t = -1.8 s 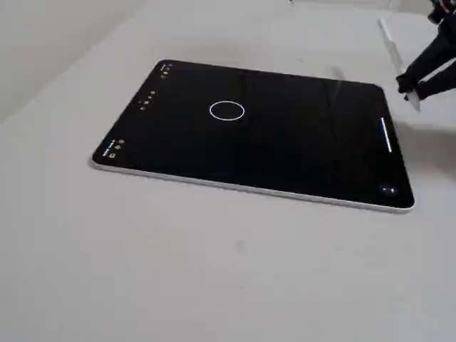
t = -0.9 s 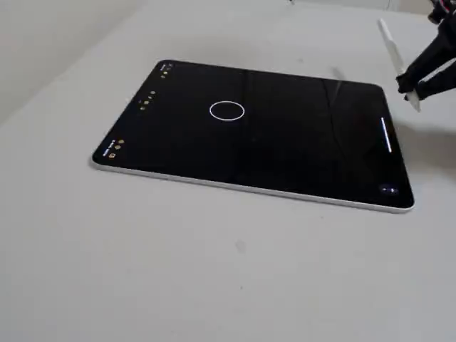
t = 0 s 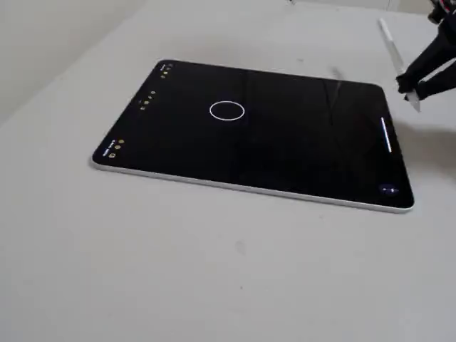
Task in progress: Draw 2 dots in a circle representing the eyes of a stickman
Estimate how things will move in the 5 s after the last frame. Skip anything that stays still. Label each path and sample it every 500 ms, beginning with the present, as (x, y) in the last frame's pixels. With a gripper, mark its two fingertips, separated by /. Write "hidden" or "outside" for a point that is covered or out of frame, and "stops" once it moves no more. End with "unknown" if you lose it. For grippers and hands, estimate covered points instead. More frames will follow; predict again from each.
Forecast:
white stylus: (400, 66) (373, 31) (316, 34) (260, 38) (213, 42) (211, 47) (210, 49) (210, 51) (209, 54) (211, 47) (213, 40)
black robot gripper: (402, 85)/(409, 96) (375, 46)/(373, 53) (318, 55)/(317, 57) (261, 64)/(261, 61) (213, 73)/(214, 67) (212, 80)/(212, 74) (212, 82)/(212, 76) (212, 83)/(212, 77) (212, 88)/(212, 81) (213, 79)/(214, 73) (215, 69)/(216, 65)

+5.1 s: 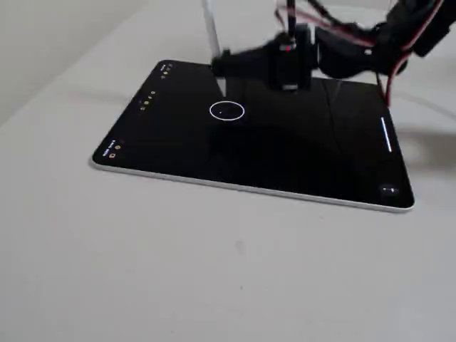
white stylus: (214, 38) (212, 42) (209, 46) (209, 46) (209, 44) hidden hidden (386, 47) (387, 50) (389, 55) (390, 60)
black robot gripper: (215, 68)/(217, 63) (214, 72)/(214, 68) (213, 76)/(212, 73) (213, 76)/(212, 73) (213, 76)/(212, 73) outside outside (385, 61)/(389, 76) (386, 64)/(390, 79) (387, 69)/(392, 84) (389, 74)/(394, 89)

